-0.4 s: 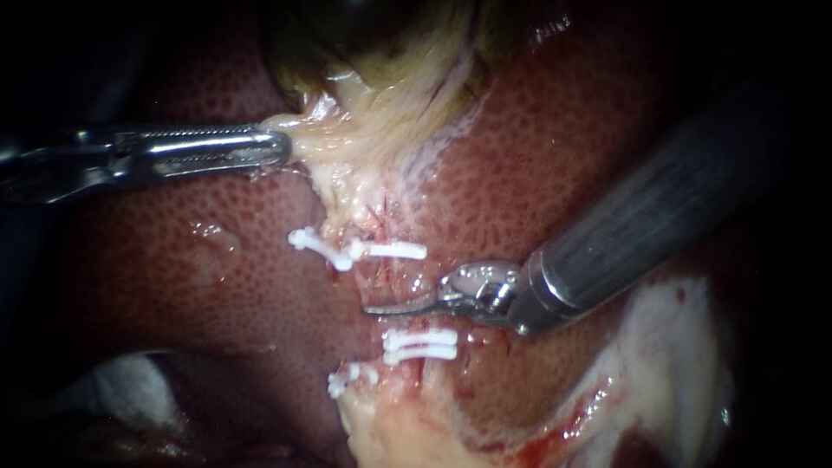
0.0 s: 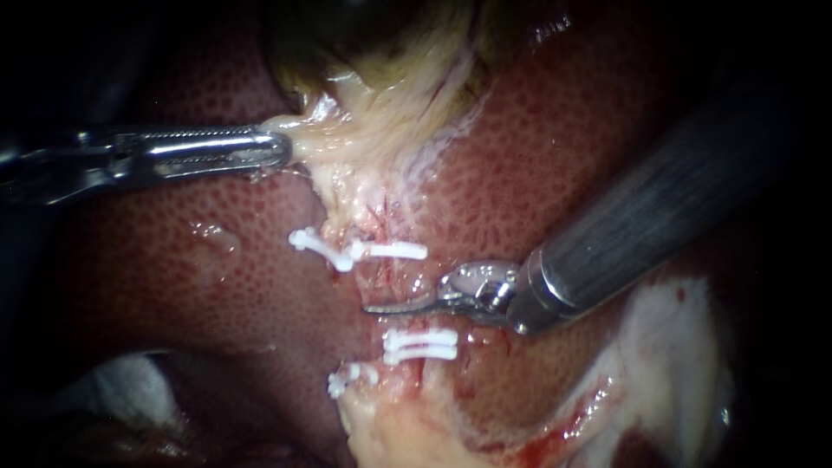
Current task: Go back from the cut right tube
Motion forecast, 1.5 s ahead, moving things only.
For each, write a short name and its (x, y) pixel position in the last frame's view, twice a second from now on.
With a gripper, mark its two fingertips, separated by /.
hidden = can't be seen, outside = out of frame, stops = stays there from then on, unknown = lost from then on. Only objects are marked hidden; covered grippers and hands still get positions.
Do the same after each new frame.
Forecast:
right gripper: (365, 309)/(367, 308) (371, 331)/(373, 302) (414, 356)/(406, 313) (467, 331)/(463, 273)

